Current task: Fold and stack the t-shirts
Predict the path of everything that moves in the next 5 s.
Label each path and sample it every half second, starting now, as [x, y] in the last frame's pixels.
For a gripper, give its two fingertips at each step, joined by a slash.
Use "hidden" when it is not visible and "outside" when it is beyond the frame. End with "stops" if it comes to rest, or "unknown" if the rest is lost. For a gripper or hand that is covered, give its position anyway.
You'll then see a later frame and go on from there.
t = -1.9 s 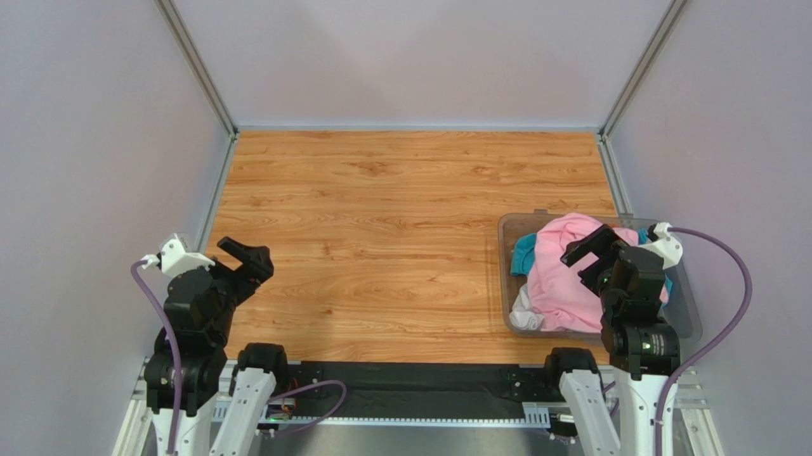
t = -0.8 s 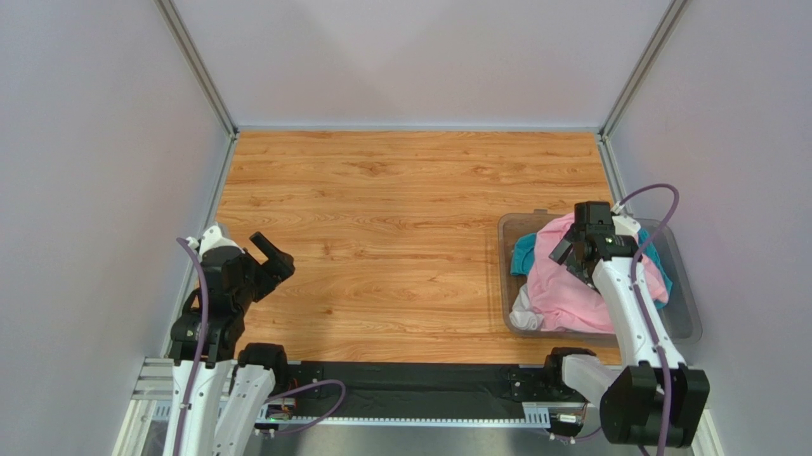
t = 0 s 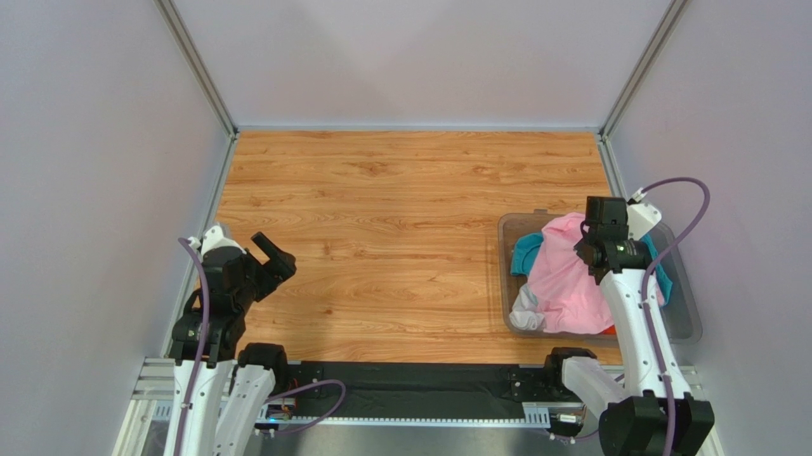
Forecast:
pink t-shirt: [581, 274] [595, 224] [563, 168] [460, 155] [399, 233] [381, 257] [381, 257] [379, 255] [366, 260] [364, 278] [372, 278]
robot's left gripper: [262, 278]/[292, 256] [262, 279]/[292, 257] [266, 275]/[295, 254] [271, 274]/[301, 257] [259, 279]/[292, 262] [295, 301]/[323, 281] [316, 298]/[334, 283] [334, 287]/[334, 287] [307, 230]/[307, 230] [275, 228]/[275, 228] [313, 235]/[313, 235]
robot's right gripper: [595, 253]/[595, 254] [619, 189]/[620, 190] [595, 106]/[596, 107] [460, 108]/[461, 108] [380, 157]/[381, 156] [412, 226]/[435, 222] [434, 271]/[454, 268] [426, 273]/[427, 273] [454, 242]/[454, 242] [492, 220]/[492, 220] [477, 228]/[478, 228]

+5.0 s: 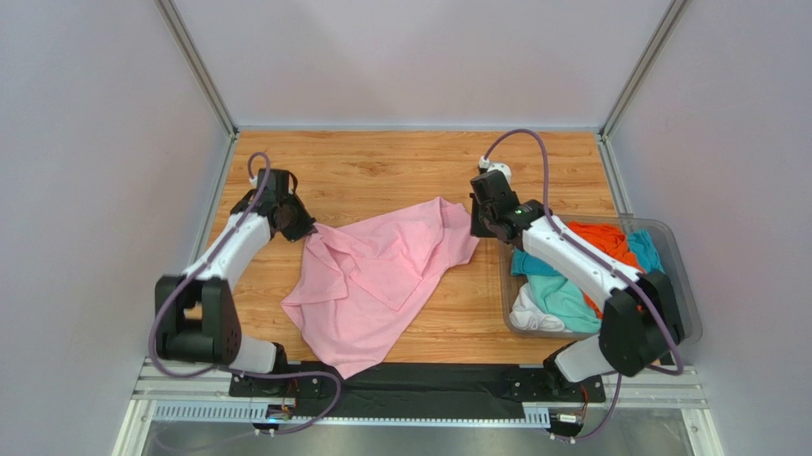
pink t-shirt: [373, 277] [364, 250] [364, 250] [364, 250] [364, 250] [364, 250] [367, 248] [372, 257] [364, 261] [369, 270] [380, 272]
robot's left gripper: [315, 230]/[315, 230] [315, 192]/[341, 178] [301, 273]/[331, 255] [307, 334]/[331, 314] [303, 343]/[326, 325] [313, 335]/[313, 335] [316, 297]/[316, 297] [262, 225]/[262, 225] [159, 226]/[159, 226] [113, 239]/[113, 239] [248, 159]/[248, 159]
robot's right gripper: [477, 227]/[477, 227] [471, 223]/[471, 223] [471, 242]/[471, 242] [468, 243]/[468, 243] [468, 244]/[468, 244] [468, 246]/[468, 246] [471, 240]/[471, 240] [490, 177]/[490, 177] [536, 156]/[536, 156] [563, 168]/[563, 168] [469, 117]/[469, 117]

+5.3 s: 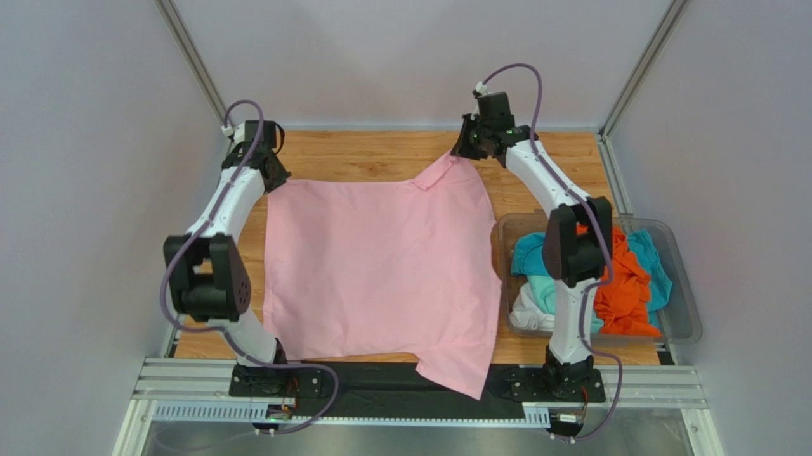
pink t-shirt: [384, 270] [378, 253] [377, 258] [377, 268] [377, 270] [377, 270] [377, 265] [376, 256] stops
robot's left gripper: [275, 183]/[275, 183] [285, 186]/[285, 186] [275, 195]/[275, 195] [269, 218]/[269, 218] [258, 236]/[268, 229] [262, 233]/[290, 213] [277, 233]/[303, 214] [273, 216]/[299, 198] [250, 275]/[277, 249] [257, 313]/[274, 288] [266, 293]/[266, 292]
robot's right gripper: [454, 152]/[454, 152] [445, 165]/[445, 165] [454, 181]/[454, 181] [458, 216]/[458, 216] [453, 255]/[463, 258] [431, 220]/[465, 224] [432, 217]/[464, 221] [434, 201]/[465, 205] [438, 237]/[473, 234] [452, 265]/[488, 264] [453, 271]/[489, 269]

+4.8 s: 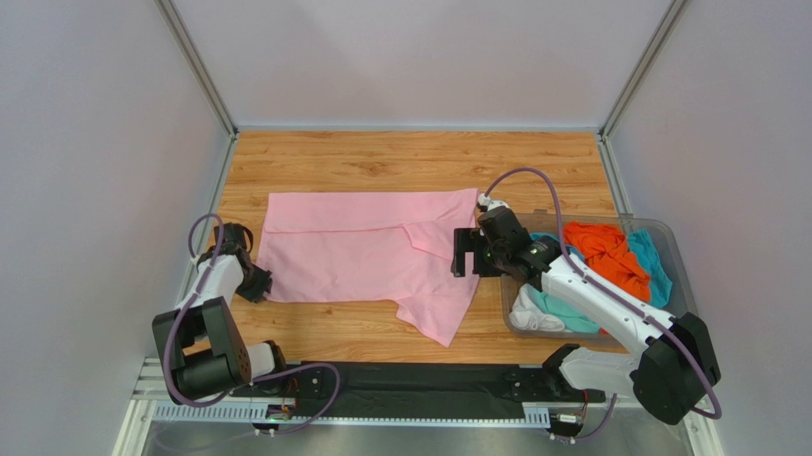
robot's left gripper: [264, 298]/[267, 293] [267, 290]/[267, 290] [263, 293]/[263, 293] [260, 304]/[260, 304] [260, 300]/[260, 300] [262, 264]/[262, 264] [263, 248]/[263, 248] [254, 246]/[274, 219] [272, 236]/[296, 212] [265, 238]/[290, 213] [287, 225]/[313, 204]
robot's right gripper: [453, 268]/[488, 267] [439, 299]/[472, 288] [425, 336]/[443, 321] [432, 352]/[433, 351] [440, 327]/[440, 327] [449, 263]/[449, 263] [450, 238]/[451, 238] [439, 225]/[467, 214] [412, 250]/[445, 241] [370, 225]/[402, 221] [412, 252]/[446, 252]

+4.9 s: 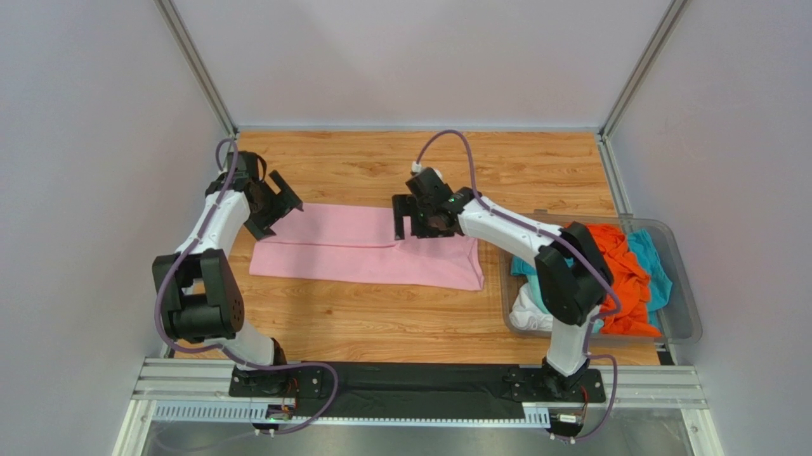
pink t-shirt: [370, 246] [369, 242] [365, 243] [385, 246] [386, 247] [386, 247] [386, 247] [386, 247] [388, 247] [393, 237] [398, 219]
robot's left gripper: [276, 232]/[302, 210] [295, 245]/[321, 227] [318, 281]/[346, 263] [365, 301]/[395, 286] [355, 290]/[387, 275] [298, 336]/[326, 319] [315, 326]/[317, 325] [319, 322]/[319, 322] [321, 322]/[321, 322] [329, 303]/[329, 303] [346, 249]/[346, 249]
robot's right gripper: [398, 236]/[432, 234] [422, 252]/[455, 255] [415, 204]/[445, 204] [406, 174]/[432, 174] [408, 167]/[435, 165] [394, 260]/[425, 245] [389, 323]/[415, 297] [381, 357]/[396, 333] [390, 343]/[393, 340] [395, 327]/[395, 326] [405, 271]/[406, 271]

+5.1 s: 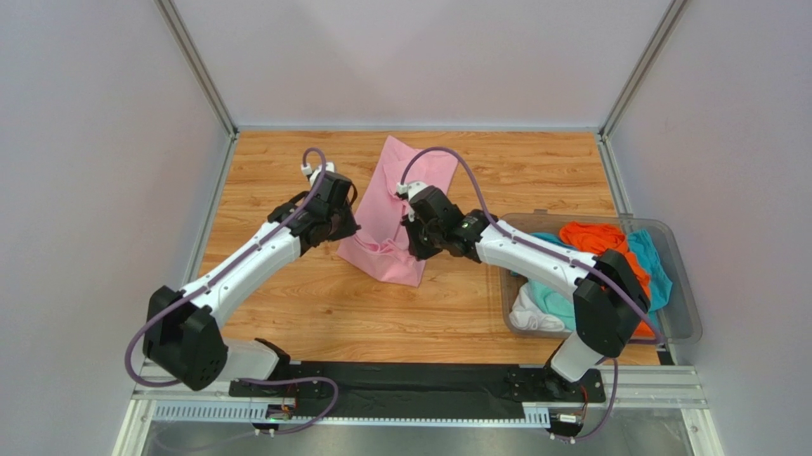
pink t-shirt: [400, 213] [398, 202] [400, 198] [400, 198] [400, 197] [400, 197] [397, 215] [388, 258] stops
robot's left gripper: [353, 227]/[353, 227] [364, 188]/[364, 188] [370, 185]/[370, 185] [358, 178]/[388, 172] [357, 204]/[387, 196] [358, 220]/[386, 210] [353, 246]/[380, 234] [319, 289]/[349, 275] [310, 317]/[326, 307] [323, 309]/[323, 308] [322, 309]/[322, 309]
robot's right gripper: [412, 250]/[412, 250] [425, 216]/[425, 216] [431, 204]/[431, 204] [424, 192]/[450, 186] [394, 206]/[420, 201] [398, 197]/[424, 195] [400, 221]/[426, 220] [389, 265]/[418, 252] [380, 322]/[407, 300] [381, 346]/[396, 324] [390, 340]/[396, 332]

